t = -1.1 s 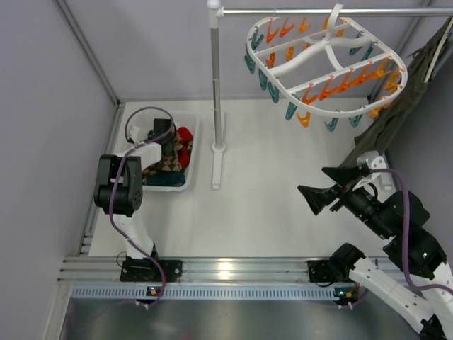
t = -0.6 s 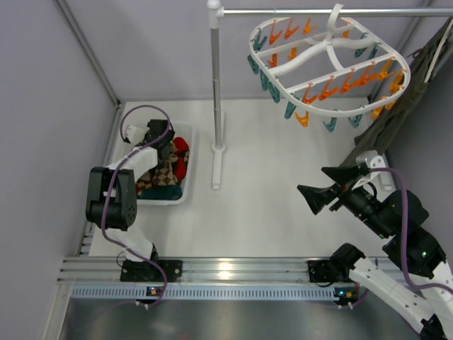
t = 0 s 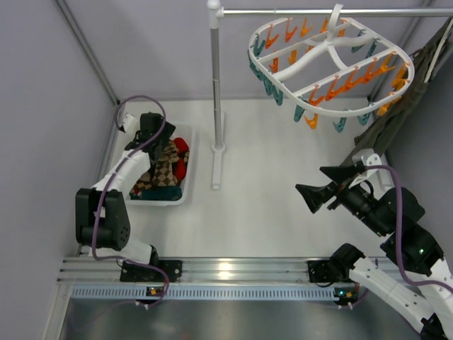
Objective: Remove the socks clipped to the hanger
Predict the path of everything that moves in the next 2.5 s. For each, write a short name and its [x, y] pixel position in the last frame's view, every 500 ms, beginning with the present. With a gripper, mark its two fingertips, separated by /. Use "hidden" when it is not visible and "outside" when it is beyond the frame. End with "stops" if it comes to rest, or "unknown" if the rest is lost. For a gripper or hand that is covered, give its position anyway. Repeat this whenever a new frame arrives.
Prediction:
robot's left gripper: [158, 148]/[169, 129] [153, 147]/[169, 129] [148, 152]/[171, 144] [131, 169]/[159, 170] [130, 177]/[158, 180] [133, 178]/[161, 181]
robot's right gripper: [297, 183]/[320, 167] [297, 182]/[321, 166] [310, 167]/[340, 164] [322, 179]/[353, 176] [336, 182]/[368, 179] [343, 182]/[377, 179]

